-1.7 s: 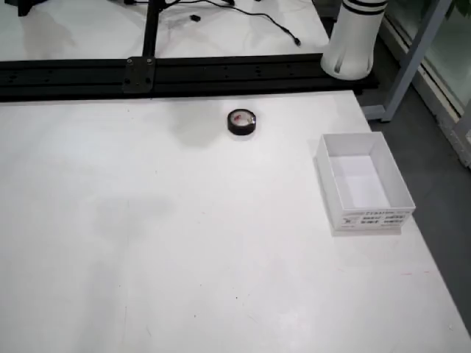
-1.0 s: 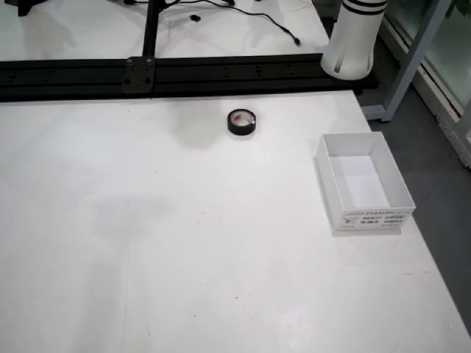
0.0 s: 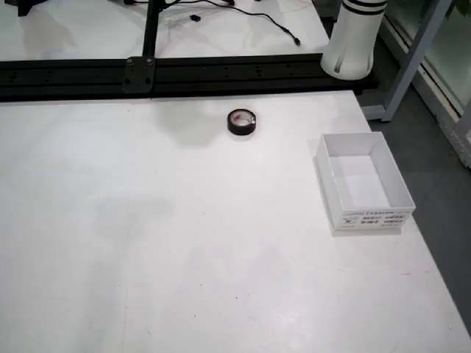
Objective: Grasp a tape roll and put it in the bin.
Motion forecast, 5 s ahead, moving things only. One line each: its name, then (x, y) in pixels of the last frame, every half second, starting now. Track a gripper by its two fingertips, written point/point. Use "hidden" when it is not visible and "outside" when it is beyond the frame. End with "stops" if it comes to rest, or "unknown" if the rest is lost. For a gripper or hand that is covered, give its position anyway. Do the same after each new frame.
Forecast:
black tape roll: (241, 122) (241, 122) (241, 122) (241, 122) (241, 122) (241, 122) (241, 122) (241, 122) (245, 119) (255, 118) (293, 123)
orange-fingered gripper: outside outside (234, 58)/(245, 64) (240, 82)/(250, 88) (245, 101)/(256, 108) (245, 112)/(255, 119) (243, 119)/(253, 126) (244, 124)/(251, 130) (248, 121)/(253, 125) (259, 118)/(264, 122) (298, 122)/(306, 125)

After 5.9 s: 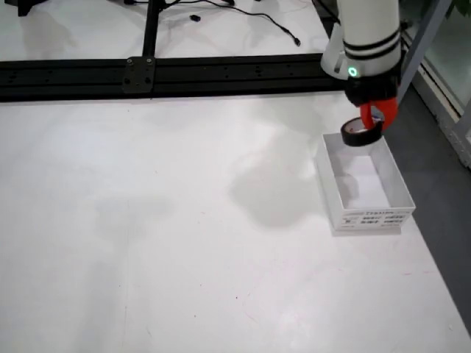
black tape roll: (361, 132) (372, 165) (365, 186) (366, 195) (371, 199) (373, 198) stops
orange-fingered gripper: (369, 128)/(382, 129) (381, 163)/(392, 164) (374, 185)/(384, 187) (354, 183)/(377, 186) (349, 155)/(373, 157) (359, 112)/(371, 113) (364, 86)/(369, 87) outside outside outside outside

